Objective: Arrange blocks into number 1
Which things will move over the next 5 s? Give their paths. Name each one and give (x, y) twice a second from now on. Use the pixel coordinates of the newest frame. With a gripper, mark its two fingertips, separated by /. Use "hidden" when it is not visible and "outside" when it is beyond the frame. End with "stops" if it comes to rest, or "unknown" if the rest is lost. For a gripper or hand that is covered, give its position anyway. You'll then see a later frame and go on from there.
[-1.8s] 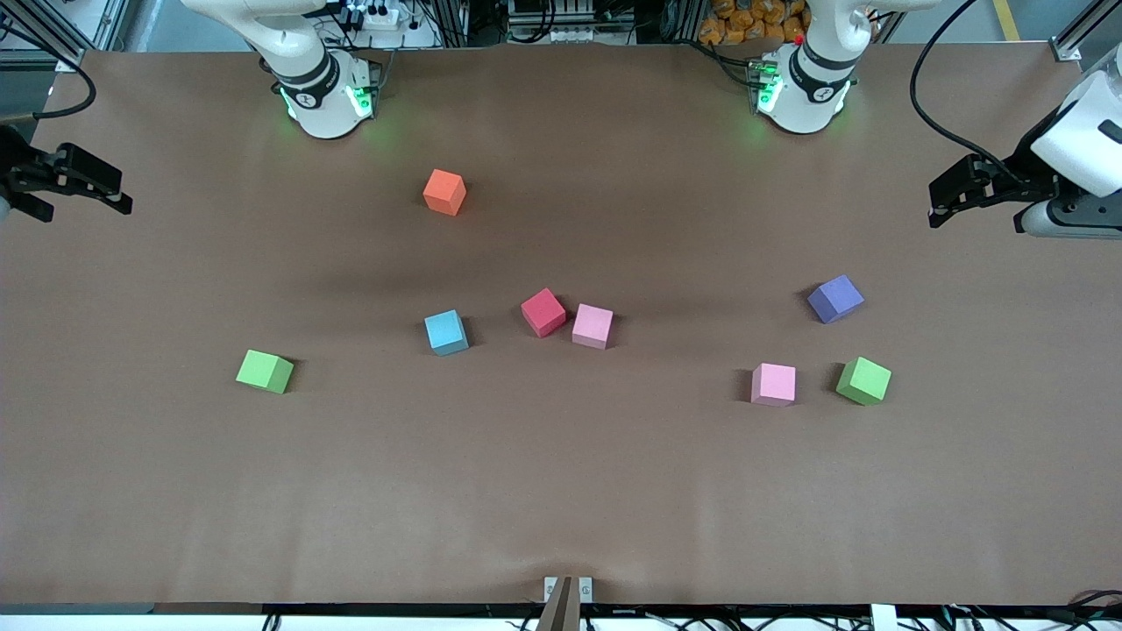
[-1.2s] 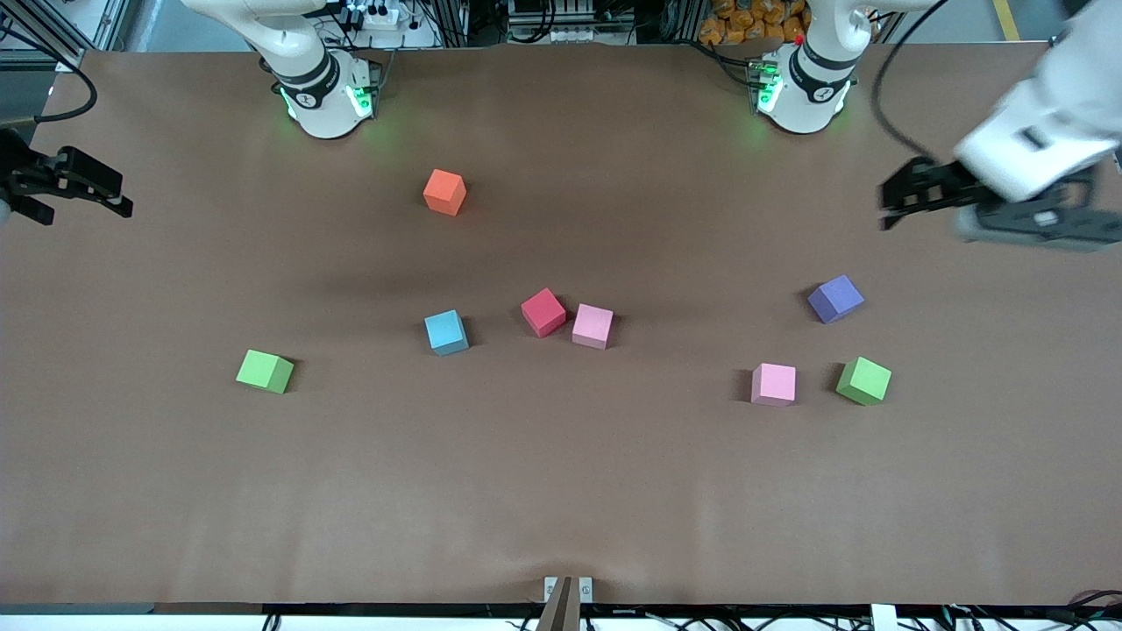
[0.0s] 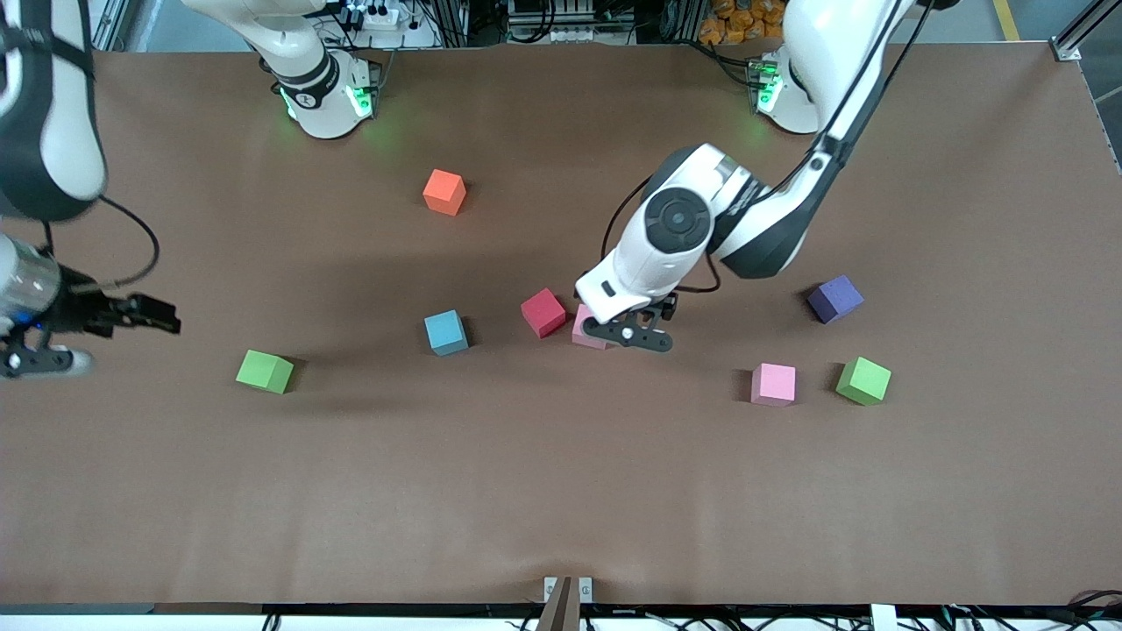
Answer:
pink cube: (593, 326) (593, 326) (593, 326) (593, 326) (593, 326) (589, 288) (575, 234) (565, 206) (560, 194) (555, 182) hidden
green cube: (265, 372) (265, 372) (265, 372) (265, 372) (265, 372) (266, 372) (265, 370) (274, 369) (289, 367) (303, 365) (359, 356)
robot's left gripper: (591, 306)/(642, 317) (570, 320)/(618, 328) (569, 320)/(616, 329) (568, 320)/(612, 328) (576, 325)/(606, 331) (562, 296)/(593, 296) (557, 228)/(585, 225) (550, 196)/(577, 196) (540, 177)/(567, 178) (540, 177)/(566, 176) (519, 179)/(562, 179)
robot's right gripper: (116, 333)/(177, 330) (145, 378)/(199, 379) (188, 393)/(236, 393) (220, 389)/(267, 393) (236, 375)/(279, 380) (233, 370)/(277, 376) (229, 368)/(272, 375) (248, 365)/(277, 371) (252, 362)/(279, 366) (285, 363)/(314, 362) (345, 358)/(375, 357)

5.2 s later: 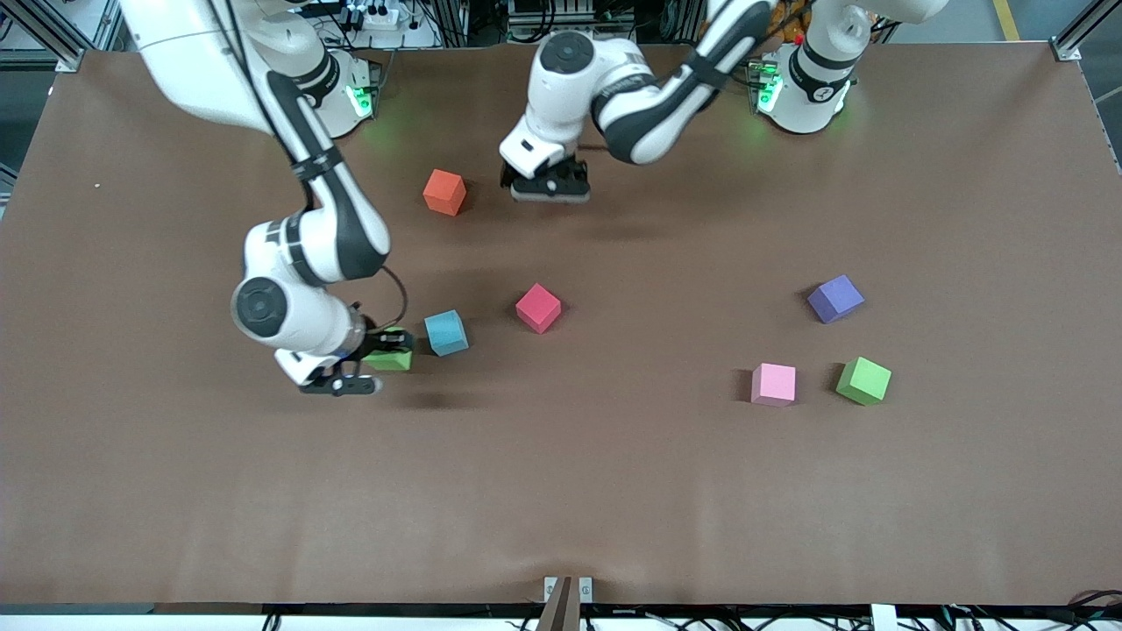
green cube: (387, 351) (461, 309) (495, 273) (529, 238) (549, 215) (554, 211) stops
pink cube: (773, 384) (773, 384) (773, 384) (773, 384) (773, 384) (773, 384) (773, 384) (773, 384) (772, 384) (760, 381) (700, 356)
robot's left gripper: (516, 197)/(561, 199) (544, 280)/(594, 291) (634, 372)/(687, 382) (724, 404)/(778, 411) (760, 392)/(812, 406) (752, 381)/(801, 393) (764, 382)/(813, 391) (758, 381)/(807, 388) (753, 379)/(798, 385) (748, 379)/(777, 384) (682, 346)/(713, 351)
robot's right gripper: (372, 348)/(402, 348) (443, 305)/(474, 305) (503, 250)/(533, 250) (522, 231)/(552, 231) (530, 223)/(559, 223) (534, 218)/(562, 217) (540, 208)/(568, 207) (540, 201)/(569, 201) (535, 199)/(578, 201) (482, 251)/(529, 255) (418, 313)/(465, 311)

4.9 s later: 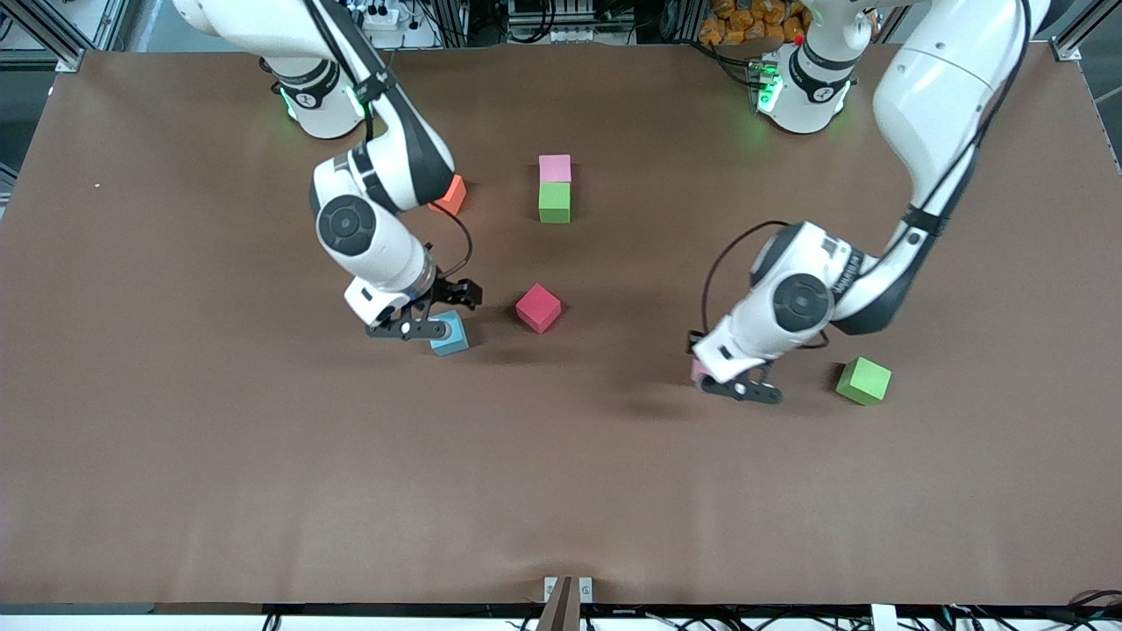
pink cube: (712, 365) (645, 316) (599, 279) (569, 256) (559, 243) (556, 237) (556, 237) (554, 235) (550, 231) (550, 231) hidden
robot's left gripper: (696, 354)/(726, 359) (619, 307)/(648, 309) (580, 276)/(609, 277) (549, 255)/(577, 256) (542, 241)/(570, 241) (538, 236)/(565, 236) (539, 236)/(566, 235) (537, 234)/(565, 232) (532, 228)/(563, 227) (528, 229)/(571, 227) (541, 251)/(587, 251)
robot's right gripper: (422, 307)/(469, 306) (420, 326)/(467, 322) (422, 327)/(469, 322) (423, 336)/(469, 327) (425, 335)/(470, 326) (435, 323)/(481, 320) (441, 311)/(487, 321) (445, 308)/(491, 320) (445, 308)/(491, 320) (446, 308)/(491, 320) (485, 290)/(527, 308)

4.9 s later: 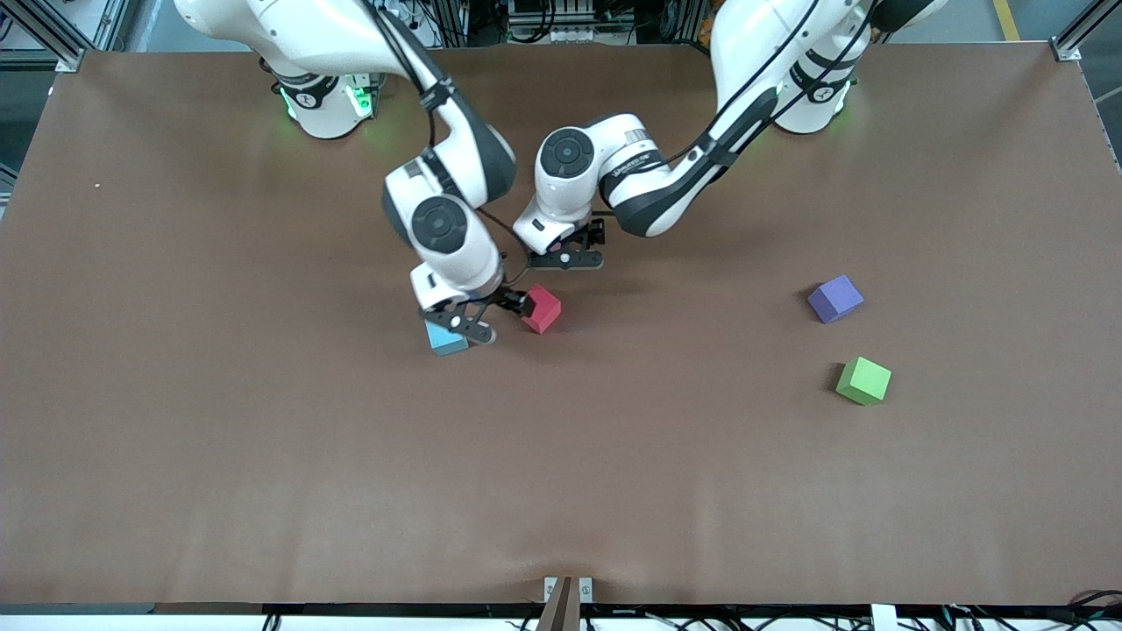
red cube: (538, 308) (538, 308) (538, 308) (538, 308) (544, 306) (551, 304) (567, 283) (574, 268) (564, 267) (551, 265) (549, 265)
robot's left gripper: (538, 248)/(583, 247) (573, 281)/(621, 284) (648, 326)/(698, 332) (738, 354)/(789, 351) (805, 345)/(856, 334) (834, 334)/(882, 319) (836, 317)/(881, 300) (826, 316)/(870, 299) (827, 314)/(870, 297) (825, 311)/(865, 293) (823, 307)/(848, 296)
robot's right gripper: (476, 295)/(519, 312) (506, 277)/(544, 301) (512, 280)/(548, 306) (519, 288)/(554, 315) (521, 293)/(553, 318) (536, 299)/(560, 312) (562, 263)/(588, 268) (561, 262)/(588, 263) (546, 264)/(573, 264) (535, 260)/(562, 261) (533, 259)/(558, 259)

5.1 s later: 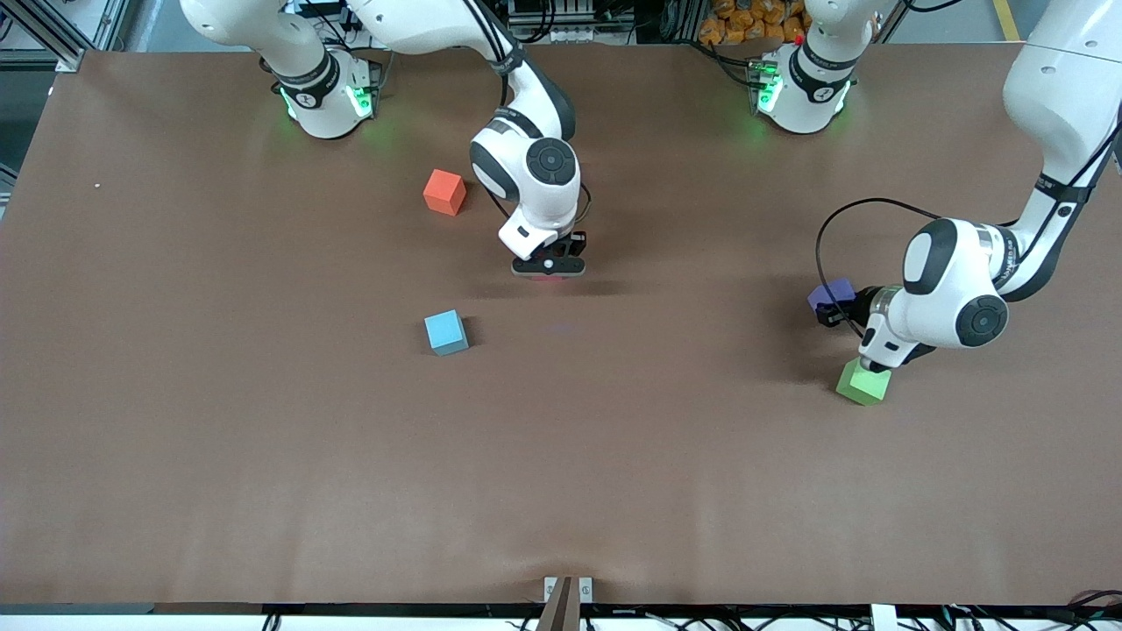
purple cube: (833, 301) (815, 324) (757, 328) (731, 327) (719, 326) (719, 326) (656, 301) hidden hidden hidden hidden
robot's left gripper: (821, 309)/(846, 298) (801, 332)/(829, 326) (736, 332)/(766, 331) (693, 329)/(724, 328) (699, 333)/(731, 332) (697, 334)/(728, 332) (632, 309)/(663, 310) (586, 312)/(616, 313) (558, 308)/(587, 309) (551, 300)/(580, 301) (547, 292)/(576, 293)
robot's right gripper: (533, 259)/(558, 259) (534, 258)/(559, 259) (538, 254)/(563, 254) (543, 254)/(568, 254) (539, 248)/(578, 251) (506, 271)/(553, 277) (432, 329)/(480, 328) (423, 338)/(470, 333) (390, 349)/(437, 346) (283, 367)/(333, 363) (232, 370)/(282, 368)

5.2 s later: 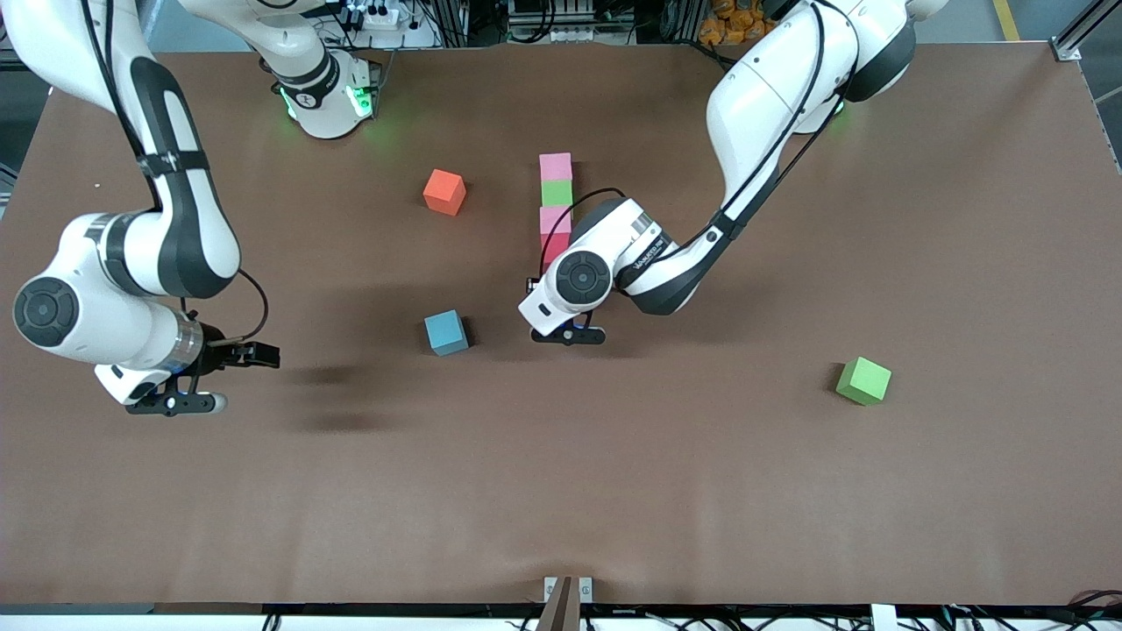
robot's left gripper: (547, 290)/(575, 291) (545, 287)/(573, 287) (544, 285)/(572, 285) (536, 287)/(580, 287) (554, 303)/(607, 302) (690, 339)/(751, 326) (782, 322)/(852, 319) (924, 268)/(1003, 274) (950, 237)/(1031, 240) (952, 218)/(1033, 219) (947, 206)/(1029, 208)
robot's right gripper: (224, 363)/(275, 362) (209, 324)/(263, 320) (144, 284)/(208, 279) (90, 246)/(163, 240) (85, 240)/(159, 234) (99, 240)/(170, 234) (104, 229)/(175, 223) (107, 229)/(177, 222) (108, 229)/(178, 223) (111, 232)/(180, 226) (101, 240)/(172, 234)

